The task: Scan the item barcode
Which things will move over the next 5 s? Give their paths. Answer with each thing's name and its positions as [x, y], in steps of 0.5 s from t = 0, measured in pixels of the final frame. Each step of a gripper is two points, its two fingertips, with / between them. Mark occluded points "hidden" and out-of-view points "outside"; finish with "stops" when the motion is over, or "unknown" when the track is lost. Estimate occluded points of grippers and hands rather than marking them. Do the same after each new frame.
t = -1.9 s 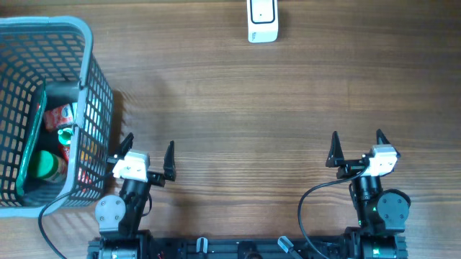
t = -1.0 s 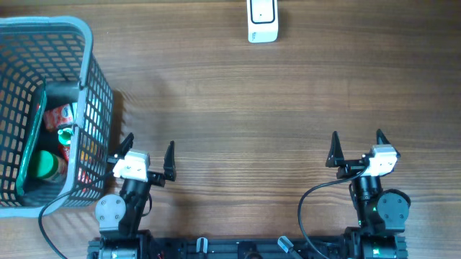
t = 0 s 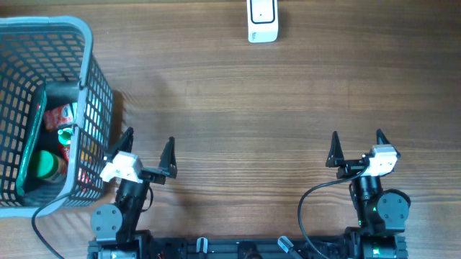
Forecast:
red sauce bottle with yellow label and green cap: [73, 140] [73, 140] [73, 140] [73, 140] hidden hidden hidden [73, 140] [73, 140] [70, 135] [55, 109]
robot's left gripper: [132, 129]/[170, 138] [133, 128]/[170, 138] [141, 115]/[179, 137] [145, 110]/[178, 137] [132, 64]/[162, 71] [73, 61]/[100, 36] [22, 106]/[30, 61] [57, 139]/[64, 99] [66, 159]/[75, 121] [72, 150]/[75, 138] [43, 128]/[47, 113]

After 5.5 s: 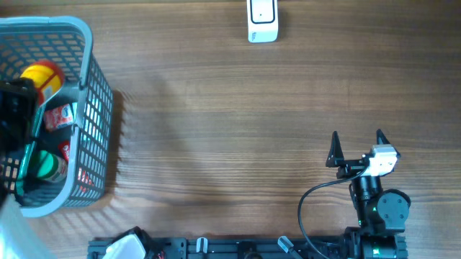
red sauce bottle with yellow label and green cap: [39, 83] [141, 75] [189, 85] [221, 100] [246, 112] [240, 113] [234, 113] stops
robot's left gripper: [27, 103]/[30, 85] [128, 83]/[139, 70] [215, 97]/[229, 94] [239, 95]/[252, 96] [239, 106]/[251, 107] [217, 105]/[251, 113] [162, 48]/[209, 40] [33, 81]/[56, 34] [25, 136]/[32, 93] [68, 147]/[74, 117] [82, 150]/[86, 122]

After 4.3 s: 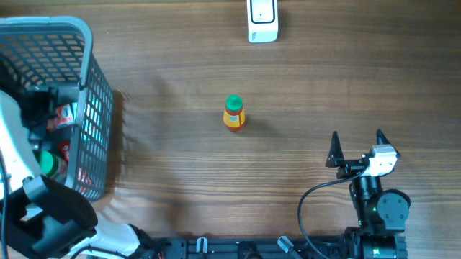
light teal wipes packet: [76, 113] [76, 113] [76, 113] [76, 113] hidden [33, 79] [166, 94] [195, 113] [212, 125] stops
robot's left gripper: [52, 143]/[59, 108] [77, 151]/[82, 122] [86, 147]/[87, 126] [91, 134]/[92, 127] [68, 119]/[68, 119] [45, 101]/[45, 101] [152, 107]/[153, 107] [194, 123]/[194, 123] [204, 137]/[212, 120] [176, 114]/[188, 87] [46, 120]/[37, 87]

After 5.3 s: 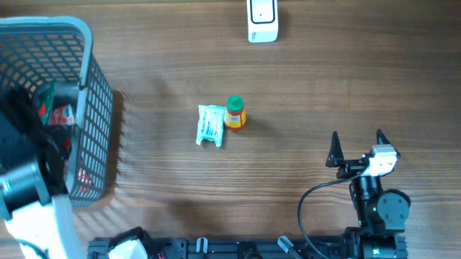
green 3M gloves package: [36, 138] [36, 138] hidden [36, 138] [32, 115] [26, 77] [83, 62] [188, 75] [245, 95] [267, 117] [280, 130]
robot's left gripper: [21, 135]/outside [52, 131]/[22, 100] [61, 133]/[34, 105] [59, 134]/[41, 116] [38, 119]/[38, 119] [10, 91]/[9, 91] [81, 64]/[81, 64] [213, 90]/[213, 90] [267, 113]/[267, 113] [280, 130]/[280, 130] [282, 140]/[288, 144]

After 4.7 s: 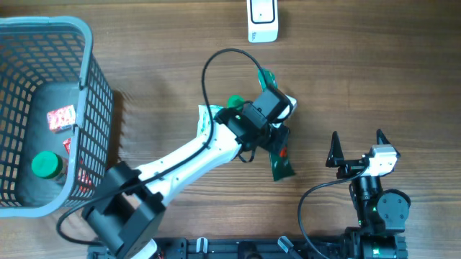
green 3M gloves package: [276, 125] [283, 134] [290, 142] stops
jar with green lid: [50, 167] [50, 167] [50, 167] [50, 167] [50, 167] [50, 167] [50, 167] [50, 167] [50, 167] [51, 164] [52, 151]
robot's left gripper: [281, 136]/[281, 136] [280, 139]/[291, 145] [264, 114]/[282, 123] [135, 57]/[174, 52] [3, 121]/[19, 76] [45, 142]/[46, 101] [60, 173]/[32, 145] [60, 178]/[33, 156] [64, 181]/[39, 161] [63, 181]/[45, 166] [63, 174]/[49, 159]

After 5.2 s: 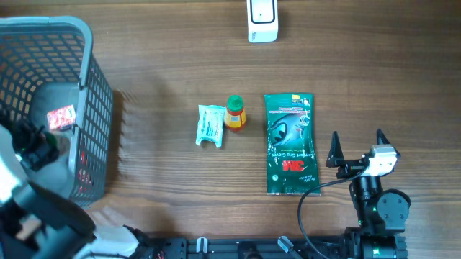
red sauce bottle with yellow label and green cap: [235, 113] [235, 113] [235, 113] [235, 113] hidden [238, 129] [243, 128] [248, 127] stops
light teal wipes packet: [210, 125] [210, 125] [210, 125] [210, 125] [208, 125] [201, 125] stops
jar with green lid: [52, 146] [105, 141] [158, 135] [210, 135] [247, 150] hidden hidden hidden [255, 147] stops
robot's left gripper: [55, 156]/[39, 139] [24, 115]/outside [124, 95]/[127, 68] [198, 132]/[219, 116] [238, 151]/[260, 143] [245, 152]/[265, 144] [239, 149]/[270, 135] [237, 117]/[273, 101] [104, 85]/[127, 44] [8, 131]/[5, 85] [37, 136]/[32, 99]

